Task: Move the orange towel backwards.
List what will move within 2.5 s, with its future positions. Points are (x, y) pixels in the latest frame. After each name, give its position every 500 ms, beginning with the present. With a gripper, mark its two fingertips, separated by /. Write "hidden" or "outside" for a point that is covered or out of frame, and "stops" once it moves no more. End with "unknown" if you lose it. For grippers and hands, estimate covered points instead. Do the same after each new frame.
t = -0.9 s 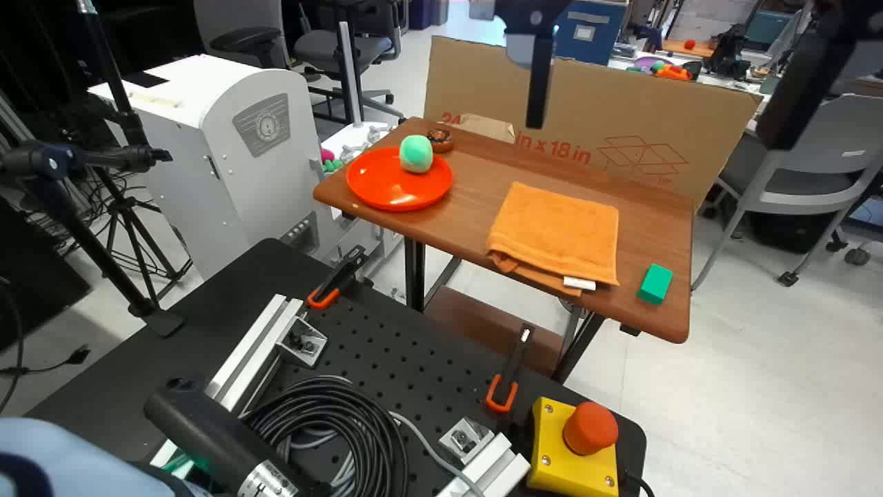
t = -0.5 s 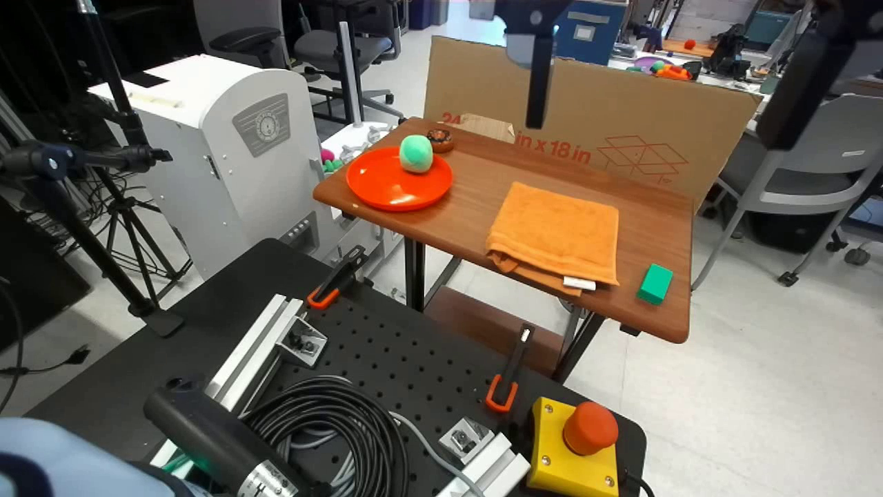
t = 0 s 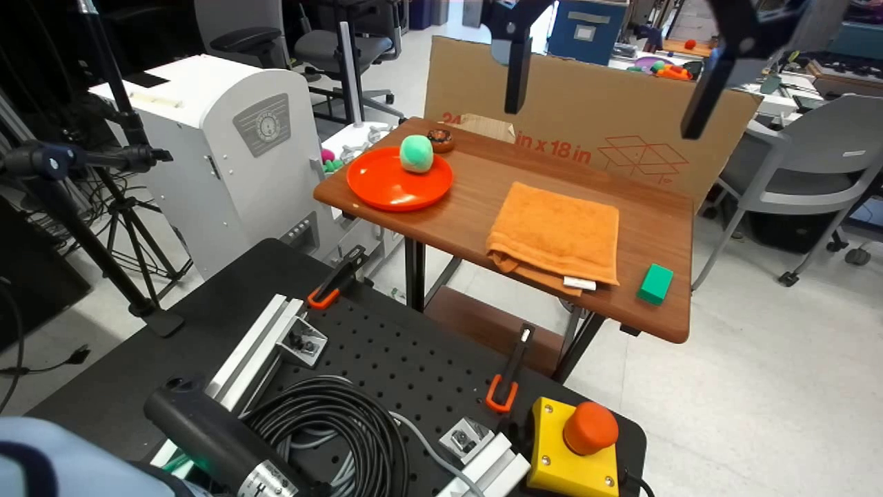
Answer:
orange towel: (555, 236) (555, 236) (555, 236) (558, 232) (571, 216) (590, 191)
robot gripper: (512, 112)/(690, 137) (547, 120)/(661, 138) (553, 184)/(634, 205) (548, 224)/(609, 249) (560, 211)/(608, 241) (579, 185)/(622, 208)

